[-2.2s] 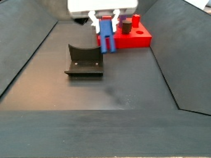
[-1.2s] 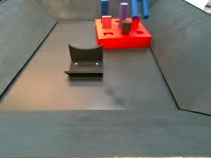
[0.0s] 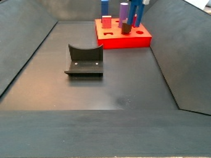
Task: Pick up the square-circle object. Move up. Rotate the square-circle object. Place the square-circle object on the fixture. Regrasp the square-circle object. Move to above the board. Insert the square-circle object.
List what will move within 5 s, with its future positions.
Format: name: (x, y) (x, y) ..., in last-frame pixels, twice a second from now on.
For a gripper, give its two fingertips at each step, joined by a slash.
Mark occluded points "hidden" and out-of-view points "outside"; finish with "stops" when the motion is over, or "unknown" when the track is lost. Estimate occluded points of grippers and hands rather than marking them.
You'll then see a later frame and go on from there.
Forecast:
blue two-legged square-circle piece: (137, 6) (137, 6) (137, 6) (137, 6) (138, 6) (138, 6) (138, 6) (138, 6) (138, 15) (135, 30) (133, 45)
gripper: (132, 0)/(143, 3) outside/(142, 3) outside/(140, 3) outside/(138, 3) (140, 0)/(135, 3) (142, 1)/(133, 2) (143, 1)/(132, 2) (144, 2)/(131, 2) (144, 13)/(131, 13) (140, 31)/(128, 32) (137, 45)/(126, 45)

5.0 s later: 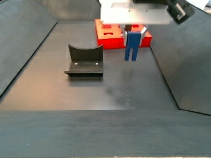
blue two-legged square-circle piece: (133, 45) (131, 53) stops
gripper: (137, 45)/(126, 45) (135, 52)/(125, 52) (142, 52)/(119, 52) (142, 52)/(119, 52) (142, 52)/(119, 52) (143, 46)/(119, 46) (147, 32)/(122, 32) (145, 31)/(123, 35) (142, 29)/(127, 37) (138, 28)/(131, 38) (134, 28)/(136, 39)

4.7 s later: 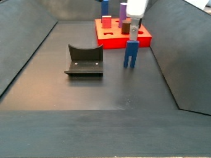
blue two-legged square-circle piece: (131, 53) (131, 53) (131, 53) (131, 53) (131, 53) (131, 53) (131, 53) (133, 53) (137, 50) (149, 35) (161, 20)
gripper: (136, 28)/(133, 38) (132, 28)/(138, 39) (128, 28)/(142, 38) (125, 29)/(146, 37) (122, 30)/(148, 36) (121, 32)/(148, 34) (122, 37)/(148, 37) (121, 50)/(145, 50) (131, 51)/(142, 51) (141, 38)/(154, 37) (151, 22)/(165, 21)

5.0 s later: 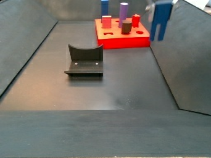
blue two-legged square-circle piece: (161, 20) hidden hidden hidden hidden hidden hidden hidden (129, 1) (130, 3) (131, 5)
gripper: (151, 22)/(165, 21) outside outside outside outside outside outside outside outside (127, 3)/(134, 2) (132, 6)/(139, 6)

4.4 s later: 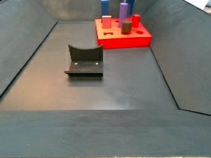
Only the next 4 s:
blue two-legged square-circle piece: (130, 3) (130, 5) (131, 6) (132, 8) (134, 8) (136, 8) (134, 9) (133, 13) (134, 16)
gripper: (126, 1)/(133, 1) (132, 6)/(138, 5) (131, 8)/(138, 8) (128, 9)/(135, 9) (134, 9)/(141, 9) (131, 9)/(138, 8) (130, 9)/(137, 8) (129, 12)/(136, 12) (129, 15)/(136, 15)

